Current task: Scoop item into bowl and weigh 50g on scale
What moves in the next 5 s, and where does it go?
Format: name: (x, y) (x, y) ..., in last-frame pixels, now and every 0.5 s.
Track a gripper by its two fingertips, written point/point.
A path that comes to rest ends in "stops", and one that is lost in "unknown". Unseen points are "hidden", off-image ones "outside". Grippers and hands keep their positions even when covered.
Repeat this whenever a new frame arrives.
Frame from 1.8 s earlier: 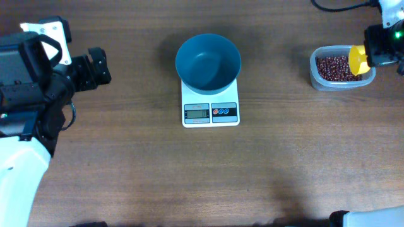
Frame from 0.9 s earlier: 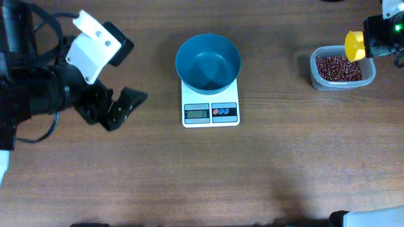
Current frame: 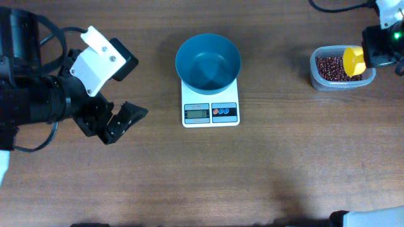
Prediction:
yellow measuring scoop: (356, 61) (357, 64) (359, 64) (359, 65) (356, 68) (353, 68) (351, 68) (347, 69) (343, 69) stops
right gripper: (365, 56)/(366, 62) (357, 56)/(359, 61) (358, 57)/(359, 62) (358, 58)/(359, 63) (356, 60)/(357, 65) (356, 62)/(356, 66) (355, 63)/(355, 67) (353, 66)/(352, 69) (348, 72)/(346, 75) (351, 75)/(350, 79) (349, 77)/(348, 80)

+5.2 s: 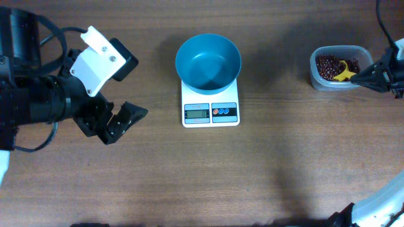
yellow measuring scoop: (343, 71) (347, 71) (344, 69) (345, 70) (349, 69) (352, 66) (357, 64) (349, 60) (328, 51) (307, 42) (284, 39)
right gripper: (351, 78)/(350, 81) (359, 76)/(358, 79) (354, 76)/(353, 79) (359, 77)/(358, 81) (365, 79)/(365, 82) (370, 78)/(369, 82) (375, 77)/(374, 81) (368, 73)/(366, 77) (347, 64)/(346, 68) (327, 55)/(325, 59) (304, 51)/(303, 56)

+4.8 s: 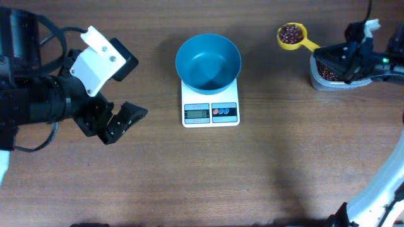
yellow measuring scoop: (295, 37) (267, 42) (239, 46) (223, 51) (223, 50) (227, 45) (224, 46) (218, 51) (220, 48) (220, 50) (215, 54)
right gripper: (315, 50)/(313, 54) (288, 53)/(287, 58) (262, 57)/(260, 61) (246, 61)/(245, 65) (246, 59)/(245, 63) (249, 51)/(249, 55) (247, 49)/(247, 54) (240, 52)/(241, 56) (241, 49)/(241, 54) (239, 50)/(239, 55) (232, 54)/(233, 59)

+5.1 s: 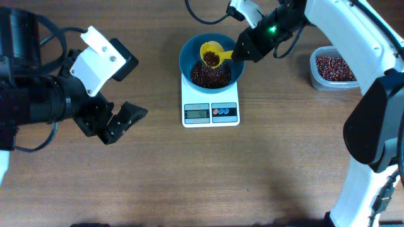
yellow measuring scoop: (215, 54) (217, 57) (221, 50) (222, 48) (216, 42) (255, 20) (328, 35) (355, 55) (322, 32) (255, 17) (242, 27)
right gripper: (232, 54)/(232, 59) (233, 57)/(234, 61) (237, 50)/(238, 55) (240, 48)/(241, 52) (237, 43)/(238, 48) (279, 25)/(278, 30) (349, 41)/(349, 46) (367, 56)/(367, 61) (333, 33)/(334, 38) (269, 21)/(269, 26) (253, 30)/(254, 34)

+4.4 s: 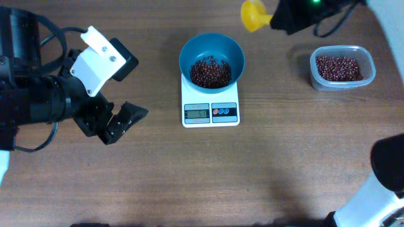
yellow measuring scoop: (256, 16) (244, 26) (231, 36) (221, 45) (215, 50) (211, 56) (218, 56) (224, 54) (219, 59) (209, 67) (201, 71)
right gripper: (271, 20)/(271, 25) (255, 28)/(256, 33) (239, 37)/(241, 41) (226, 45)/(229, 49) (220, 51)/(223, 55) (215, 57)/(218, 61) (229, 56)/(231, 60) (236, 53)/(238, 57) (229, 54)/(232, 59) (221, 62)/(223, 67) (217, 67)/(219, 72)

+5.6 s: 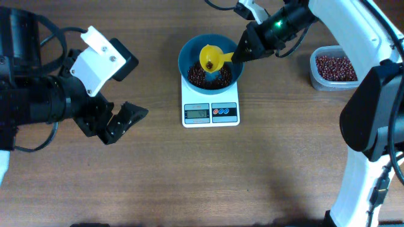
yellow measuring scoop: (214, 58) (222, 52) (219, 52) (216, 53) (214, 53) (213, 54) (218, 51) (218, 52) (218, 52) (219, 53) (216, 47)
right gripper: (232, 56)/(232, 61) (235, 50)/(236, 55) (231, 50)/(232, 55) (227, 50)/(229, 55) (225, 51)/(227, 55) (224, 51)/(226, 56) (229, 49)/(231, 54) (228, 49)/(230, 54) (227, 49)/(230, 54) (226, 49)/(229, 54) (230, 45)/(232, 49)

